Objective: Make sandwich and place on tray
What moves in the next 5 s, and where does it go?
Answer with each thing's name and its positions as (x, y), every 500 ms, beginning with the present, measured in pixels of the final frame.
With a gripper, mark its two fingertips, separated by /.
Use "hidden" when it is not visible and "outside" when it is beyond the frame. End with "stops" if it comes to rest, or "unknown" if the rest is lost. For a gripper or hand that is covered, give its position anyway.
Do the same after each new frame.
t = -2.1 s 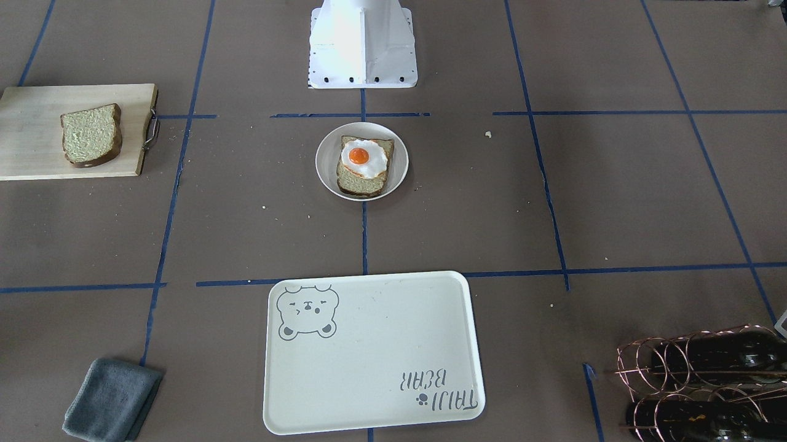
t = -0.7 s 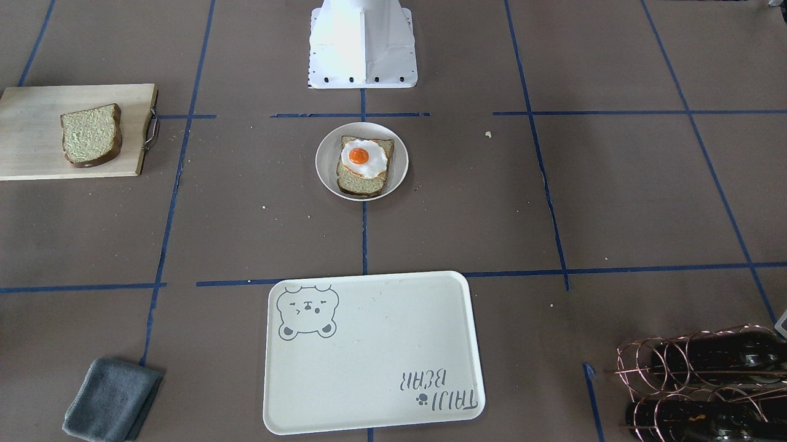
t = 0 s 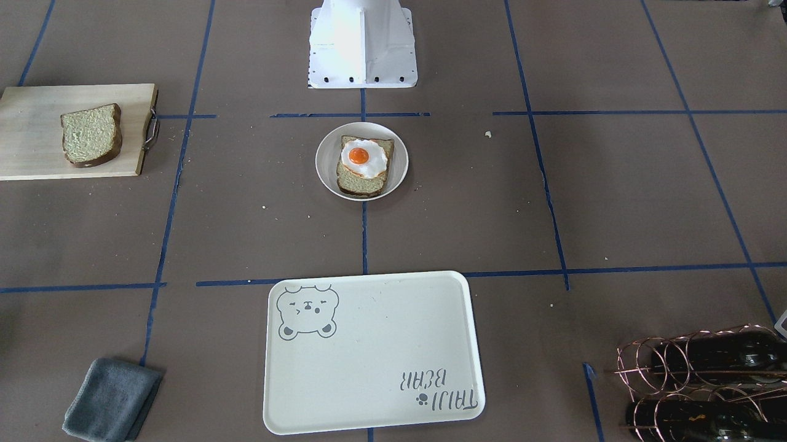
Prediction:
plain bread slice: (92, 134) (92, 134) (92, 134) (92, 134) (92, 134) (94, 134) (121, 135) (173, 138) (228, 142) (290, 149) (351, 156)
robot's right gripper: outside (46, 141)/(7, 149) (73, 138)/(40, 146) (76, 141)/(48, 148) (79, 143)/(62, 147) (74, 144)/(71, 145) (83, 134)/(81, 135) (131, 133)/(130, 134) (247, 149)/(245, 150) (330, 162)/(327, 163) (343, 162)/(341, 162)

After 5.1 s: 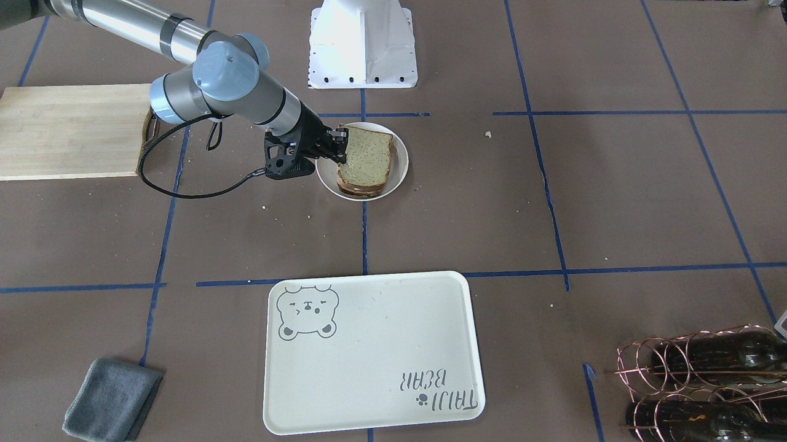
robot's left gripper: outside outside outside/(763, 139) (629, 166)/(596, 149) (468, 155)/(439, 142) (431, 162)/(407, 152) (423, 167)/(405, 161) (416, 166)/(403, 162) (411, 166)/(401, 163) (409, 168)/(399, 166) (404, 166)/(397, 164)
robot's right gripper: (344, 161)/(342, 162) (344, 161)/(342, 162) (347, 155)/(317, 160) (279, 165)/(242, 168) (188, 188)/(150, 192) (158, 189)/(119, 194) (155, 188)/(116, 193) stops

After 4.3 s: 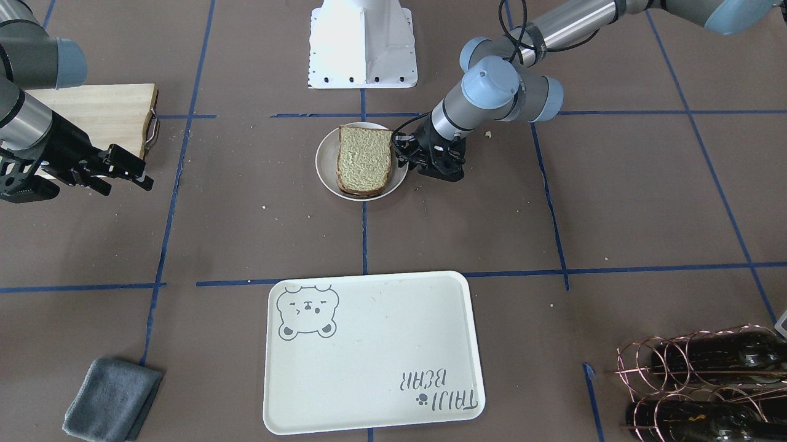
plain bread slice: (365, 160) (359, 161) (352, 162) (346, 163) (352, 218) (359, 274) (366, 331) (367, 337) stops
round white plate: (362, 161) (355, 162) (349, 163) (342, 164) (348, 220) (355, 277) (362, 334) stops
bread slice with egg topping: (364, 166) (358, 167) (352, 168) (346, 169) (352, 223) (358, 279) (365, 336) (365, 341) stops
robot's left gripper: (409, 167)/(400, 164) (406, 167)/(398, 165) (397, 161)/(395, 161) (386, 156)/(384, 156) (373, 206)/(372, 206) (393, 282)/(391, 283) (401, 301)/(400, 302) (409, 299)/(398, 306) (444, 287)/(433, 293) (558, 237)/(545, 237) (767, 210)/(742, 205)
robot's right gripper: (152, 188)/(113, 192) (152, 186)/(112, 191) (151, 184)/(112, 189) (149, 180)/(110, 185) (143, 175)/(104, 180) (138, 170)/(98, 175) (135, 165)/(95, 170) (134, 165)/(95, 170) (122, 168)/(83, 173) (61, 181)/(18, 186) outside

